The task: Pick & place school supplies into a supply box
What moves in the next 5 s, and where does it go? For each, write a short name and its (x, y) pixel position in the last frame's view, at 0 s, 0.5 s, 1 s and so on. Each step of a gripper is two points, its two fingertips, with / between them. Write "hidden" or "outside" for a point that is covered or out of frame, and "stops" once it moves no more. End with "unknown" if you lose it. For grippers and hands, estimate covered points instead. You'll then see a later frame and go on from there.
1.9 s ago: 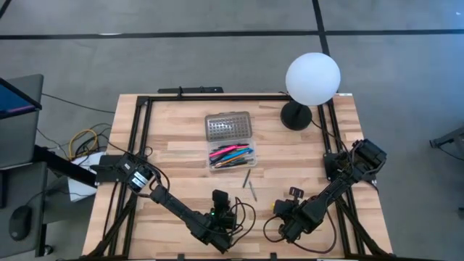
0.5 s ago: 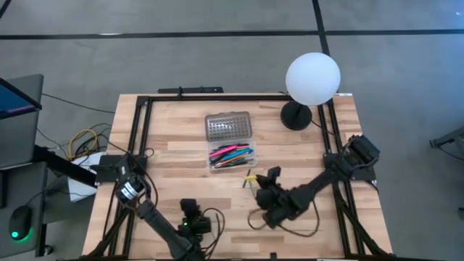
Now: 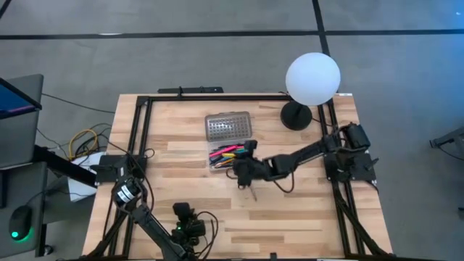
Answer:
light gray pen: (253, 191) (253, 191) (253, 191) (253, 191) hidden hidden hidden (253, 192) (254, 197) (255, 202) (255, 202)
robot's left gripper: (193, 209)/(194, 214) (194, 208)/(195, 213) (204, 203)/(205, 208) (227, 186)/(228, 191) (244, 184)/(245, 189) (247, 177)/(247, 183) (244, 175)/(245, 181) (239, 181)/(240, 188) (237, 188)/(237, 191) stops
robot's right gripper: (234, 156)/(235, 155) (232, 159)/(233, 156) (242, 163)/(244, 156) (269, 196)/(270, 189) (279, 215)/(279, 209) stops

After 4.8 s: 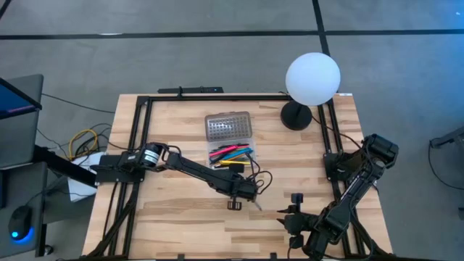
robot's left gripper: (235, 189)/(235, 192) (239, 187)/(239, 192) (242, 187)/(242, 193) (245, 186)/(245, 191) (246, 187)/(245, 189) (245, 187)/(245, 188) (243, 187)/(243, 188) (240, 185)/(241, 186) (236, 180)/(236, 181) (233, 167)/(233, 168) (224, 152)/(224, 153)

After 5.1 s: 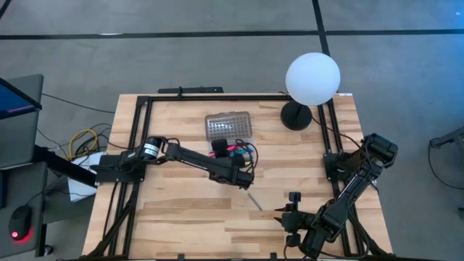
robot's left gripper: (224, 151)/(224, 153) (225, 155)/(225, 160) (236, 171)/(235, 176) (255, 198)/(252, 204) (257, 202)/(255, 208) (255, 202)/(252, 208) (252, 198)/(250, 204) (244, 198)/(243, 205) (238, 200)/(237, 203) (238, 198)/(238, 199) (236, 194)/(236, 194)
robot's right gripper: (275, 217)/(275, 211) (275, 217)/(275, 211) (275, 218)/(275, 211) (280, 220)/(281, 213) stops

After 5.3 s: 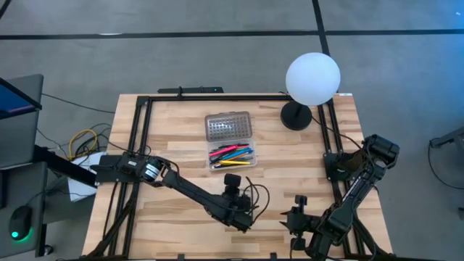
robot's left gripper: (237, 188)/(236, 189) (225, 164)/(225, 164) (223, 149)/(223, 150) (223, 149)/(223, 151) (225, 151)/(225, 153) (223, 146)/(223, 153) (221, 141)/(222, 149) (205, 124)/(208, 132) (192, 104)/(198, 111) (195, 109)/(199, 116) (189, 111)/(194, 117)
robot's right gripper: (280, 221)/(281, 215) (280, 221)/(281, 215) (280, 221)/(281, 214) (279, 220)/(280, 213) (279, 220)/(280, 213) (279, 219)/(280, 213) (268, 205)/(270, 199) (261, 187)/(263, 181) (247, 161)/(250, 156) (236, 152)/(238, 147) (229, 158)/(230, 152)

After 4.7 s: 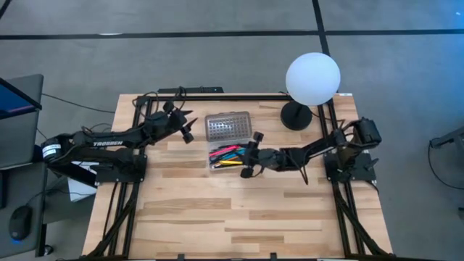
yellow marker: (235, 162) (235, 162) (235, 162) (235, 162) (235, 162) (235, 162) (237, 175) (248, 188) stops
dark gray pen: (233, 159) (233, 159) (233, 159) (233, 159) (233, 159) (233, 159) (235, 171) (244, 187) hidden hidden (246, 189)
light gray pen: (239, 156) (239, 156) hidden (239, 156) (239, 156) (239, 156) (239, 167) hidden hidden hidden (248, 183)
clear plastic supply box with gray lid: (231, 141) (231, 141) (231, 141) (231, 141) (231, 141) (231, 141) (228, 154) (229, 173) stops
robot's left gripper: (193, 110)/(198, 116) (189, 112)/(194, 118) (189, 113)/(193, 119) (188, 115)/(192, 120) (191, 113)/(195, 119) (190, 113)/(195, 118) (188, 113)/(193, 118) (196, 123)/(199, 129) (201, 134)/(202, 141) (205, 145)/(204, 152) (208, 153)/(206, 160)
robot's right gripper: (234, 152)/(236, 146) (229, 159)/(229, 153) (223, 160)/(224, 154) (222, 140)/(225, 136) (226, 138)/(229, 134) (227, 141)/(230, 137) (225, 154)/(226, 149) (227, 175)/(226, 169) (235, 183)/(235, 177) (253, 206)/(254, 199) (266, 190)/(269, 186)

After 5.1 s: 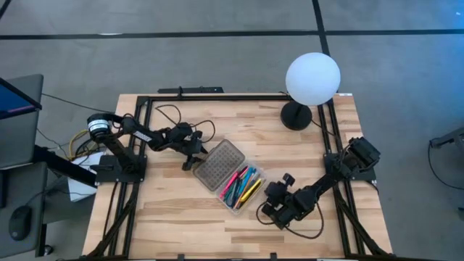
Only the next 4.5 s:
yellow marker: (251, 190) (249, 191) (249, 194) (250, 194) (251, 193) (249, 191) (249, 190) (247, 189) (242, 187) (241, 186)
light gray pen: (248, 183) (245, 185) (245, 188) (245, 188) (246, 187) (245, 186) (244, 185) (242, 185) (238, 183) hidden
clear plastic supply box with gray lid: (230, 175) (225, 181) (224, 187) (225, 188) (225, 190) (224, 191) (226, 190) (229, 188) (231, 188) (233, 188)
robot's left gripper: (209, 155)/(206, 162) (208, 164)/(205, 171) (207, 169)/(204, 176) (199, 174)/(197, 180) (198, 181)/(195, 187) (200, 187)/(197, 194) (205, 183)/(203, 190) (210, 181)/(208, 190) (217, 182)/(215, 191) (219, 176)/(217, 185)
robot's right gripper: (265, 189)/(268, 184) (259, 186)/(261, 181) (258, 187)/(260, 182) (260, 197)/(262, 191) (257, 201)/(258, 195) (254, 195)/(256, 190) (254, 194)/(256, 189) (253, 194)/(255, 189) (248, 186)/(250, 181) (252, 179)/(255, 173)

